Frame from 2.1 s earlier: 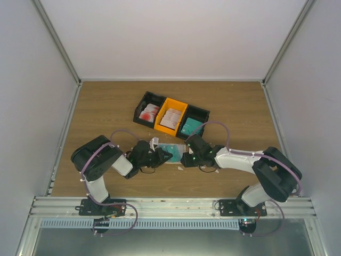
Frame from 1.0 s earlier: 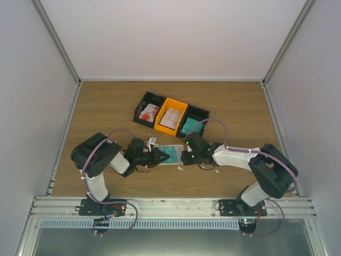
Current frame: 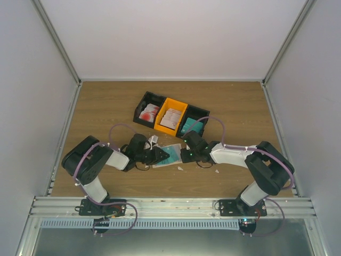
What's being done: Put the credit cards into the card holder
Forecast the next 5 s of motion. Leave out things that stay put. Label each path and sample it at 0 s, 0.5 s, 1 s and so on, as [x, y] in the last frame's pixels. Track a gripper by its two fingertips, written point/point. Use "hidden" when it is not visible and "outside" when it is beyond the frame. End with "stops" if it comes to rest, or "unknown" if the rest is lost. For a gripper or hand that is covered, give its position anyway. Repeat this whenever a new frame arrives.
teal credit card: [170, 155] [172, 153] [174, 152] [175, 152] [174, 153] [177, 153] [178, 153] [177, 155] stops
robot's left gripper: [167, 157]/[169, 156] [170, 154]/[171, 154] [172, 153]/[173, 153] [172, 154]/[174, 153] [169, 156]/[173, 155] [173, 156]/[177, 155] [174, 154]/[175, 154] [170, 156]/[176, 156] [157, 151]/[165, 150] [152, 155]/[158, 154] [155, 154]/[159, 153]
robot's right gripper: [183, 156]/[184, 155] [183, 155]/[184, 155] [183, 155]/[184, 155] [184, 155]/[185, 154] [186, 157]/[189, 156] [184, 158]/[187, 157] [184, 158]/[187, 157] [187, 155]/[190, 154] [175, 151]/[180, 150] [166, 154]/[170, 153] [169, 152]/[170, 151]

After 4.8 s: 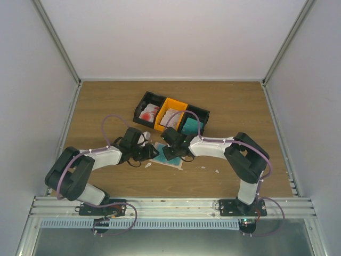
robot's left gripper: [154, 155]/[159, 153] [155, 154]/[160, 153] [155, 152]/[158, 151] [155, 153]/[159, 153] [154, 153]/[158, 152] [156, 155]/[159, 154] [161, 156]/[165, 155] [168, 159]/[174, 159] [151, 137]/[162, 135] [138, 129]/[149, 124] [139, 134]/[149, 129]
robot's right gripper: [168, 153]/[170, 151] [169, 152]/[170, 152] [169, 152]/[170, 152] [169, 152]/[170, 152] [169, 152]/[170, 152] [169, 152]/[170, 152] [172, 149]/[177, 147] [188, 134]/[195, 134] [184, 127]/[192, 126] [163, 119]/[171, 118] [168, 123]/[177, 122]

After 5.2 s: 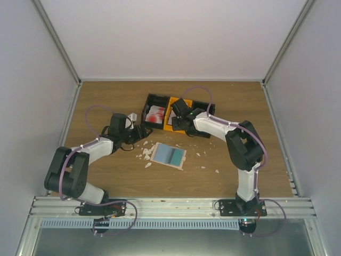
robot's left gripper: [143, 135]/[152, 130] [147, 133]/[153, 129] [152, 135]/[157, 131] [154, 130]/[159, 127] [156, 131]/[161, 128] [156, 131]/[161, 128] [157, 131]/[161, 128] [157, 131]/[162, 128] [157, 132]/[162, 129] [157, 132]/[162, 129] [155, 128]/[161, 125]
robot's right gripper: [175, 125]/[183, 124] [173, 112]/[178, 109] [174, 119]/[177, 117] [175, 121]/[177, 119] [175, 122]/[177, 120] [175, 126]/[177, 123] [173, 125]/[176, 123] [171, 123]/[176, 120] [172, 126]/[176, 123] [174, 124]/[175, 123] [175, 113]/[176, 113]

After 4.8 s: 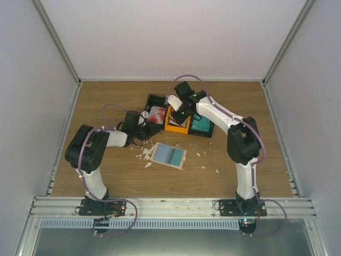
white credit card with black stripe: [178, 119] [172, 113] [169, 122] [170, 128] [166, 135] [163, 147] [162, 155] [164, 157] [166, 155] stops
robot's left gripper: [157, 131]/[162, 128] [153, 125]/[159, 122] [159, 127]/[162, 129] [165, 134]/[166, 135] [162, 141]/[162, 141] [157, 156]/[158, 156] [157, 159]/[158, 159] [160, 162]/[161, 162] [162, 158]/[162, 158] stops
robot's right gripper: [175, 118]/[175, 118] [174, 109]/[174, 109] [173, 119]/[173, 119] [174, 125]/[174, 125] [179, 131]/[184, 131] [175, 161]/[185, 159] [177, 161]/[186, 160] [180, 159]/[188, 158] [179, 155]/[190, 153] stops

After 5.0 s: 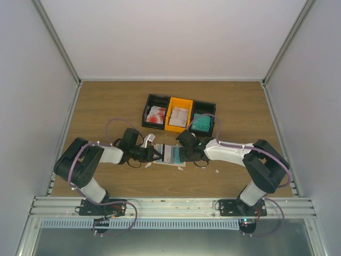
white credit card with black stripe: [167, 154] [168, 153] [167, 154] [168, 155] [169, 156] [170, 155] [172, 155] [175, 155] stops
robot's left gripper: [162, 157]/[162, 157] [163, 157]/[163, 157] [163, 155]/[163, 155] [164, 159]/[164, 159] [165, 160]/[165, 160] [165, 159]/[165, 159] [168, 160]/[168, 160] [171, 160]/[172, 159] [172, 160]/[174, 159] [166, 160]/[172, 159] [166, 158]/[169, 158]

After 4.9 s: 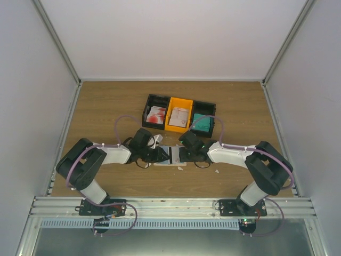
row of black and orange card bins: [178, 115] [178, 115] [178, 115] [178, 115] [178, 115] [179, 115] [179, 115] [182, 116] [184, 116] stops
robot's left gripper: [166, 158]/[169, 158] [168, 157]/[170, 156] [170, 158]/[173, 158] [160, 143]/[165, 143] [145, 146]/[150, 144] [137, 137]/[144, 133] [138, 127]/[145, 123] [143, 124]/[147, 121] [146, 128]/[150, 126] [148, 130]/[151, 128] [150, 129]/[153, 128]
robot's right gripper: [180, 156]/[188, 155] [178, 157]/[187, 156] [179, 154]/[188, 154] [176, 138]/[186, 136] [164, 129]/[173, 127] [153, 118]/[160, 114] [151, 117]/[156, 114] [155, 117]/[160, 113] [160, 121]/[163, 116] [158, 124]/[161, 119] [159, 124]/[161, 121]

